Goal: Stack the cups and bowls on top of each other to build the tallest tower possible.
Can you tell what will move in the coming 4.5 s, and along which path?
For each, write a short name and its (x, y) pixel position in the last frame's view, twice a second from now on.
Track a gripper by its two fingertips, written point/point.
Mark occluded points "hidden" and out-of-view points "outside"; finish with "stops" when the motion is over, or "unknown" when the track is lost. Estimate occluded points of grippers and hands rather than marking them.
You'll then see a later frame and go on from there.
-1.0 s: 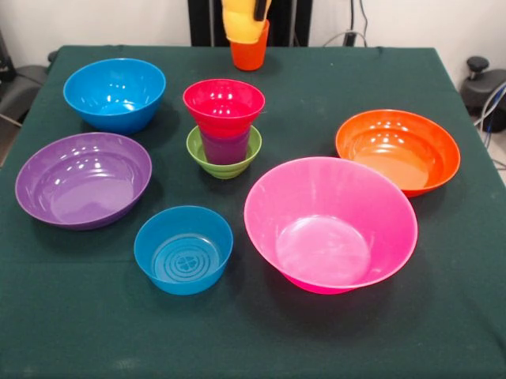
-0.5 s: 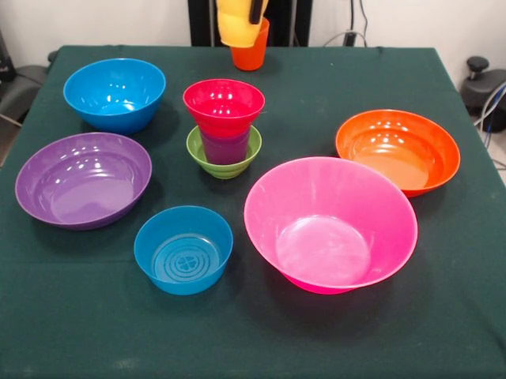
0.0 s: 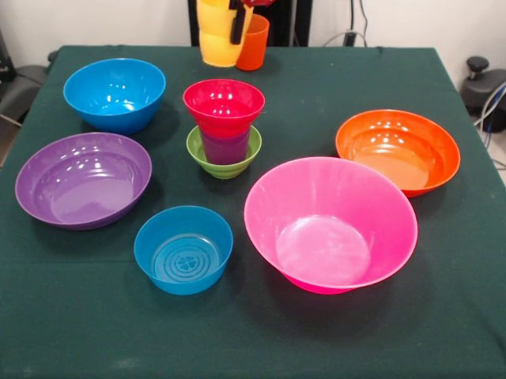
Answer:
yellow cup: (223, 32) (212, 46) (209, 50) (204, 50) (218, 27) (231, 17) (232, 26) (230, 41) (226, 54) (216, 64)
red and black gripper: (235, 43)/(221, 21) (222, 59)/(210, 36) (219, 66)/(206, 42) (215, 66)/(202, 42) (229, 39)/(215, 17) (243, 29)/(229, 7) (244, 39)/(230, 17) (242, 57)/(228, 33) (237, 71)/(224, 47) (226, 82)/(213, 57)

